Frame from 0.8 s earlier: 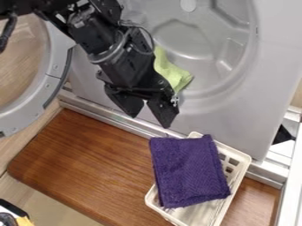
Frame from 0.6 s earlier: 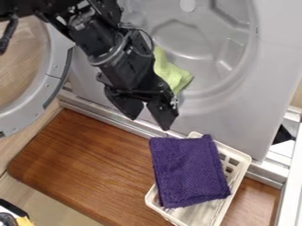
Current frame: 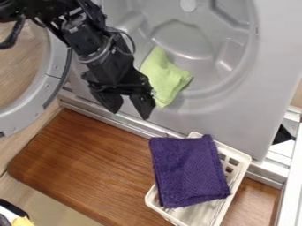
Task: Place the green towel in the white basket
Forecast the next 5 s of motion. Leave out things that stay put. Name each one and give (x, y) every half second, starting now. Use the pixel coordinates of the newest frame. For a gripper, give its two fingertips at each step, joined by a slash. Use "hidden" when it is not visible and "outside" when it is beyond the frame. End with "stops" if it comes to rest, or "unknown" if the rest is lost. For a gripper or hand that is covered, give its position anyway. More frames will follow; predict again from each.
green towel: (163, 78) (163, 78) (163, 78) (164, 79) (172, 84) (189, 97) (209, 123) (211, 155) (208, 175) (200, 176) (199, 178)
purple towel: (188, 171) (188, 171) (188, 171) (188, 171) (188, 171) (188, 171) (188, 171) (187, 172) (182, 173) (173, 174) (173, 174)
white basket: (199, 184) (199, 184) (199, 184) (199, 184) (199, 184) (199, 184) (199, 184) (199, 184) (196, 184) (191, 184) (192, 185)
black gripper: (114, 113)/(145, 119) (126, 96)/(155, 102) (135, 89)/(161, 94) (142, 87)/(159, 91) (151, 94)/(161, 96) (166, 107)/(175, 110) (182, 132)/(191, 136) (186, 164)/(194, 168) (186, 187)/(193, 190) (181, 192)/(189, 196) (172, 190)/(200, 201)

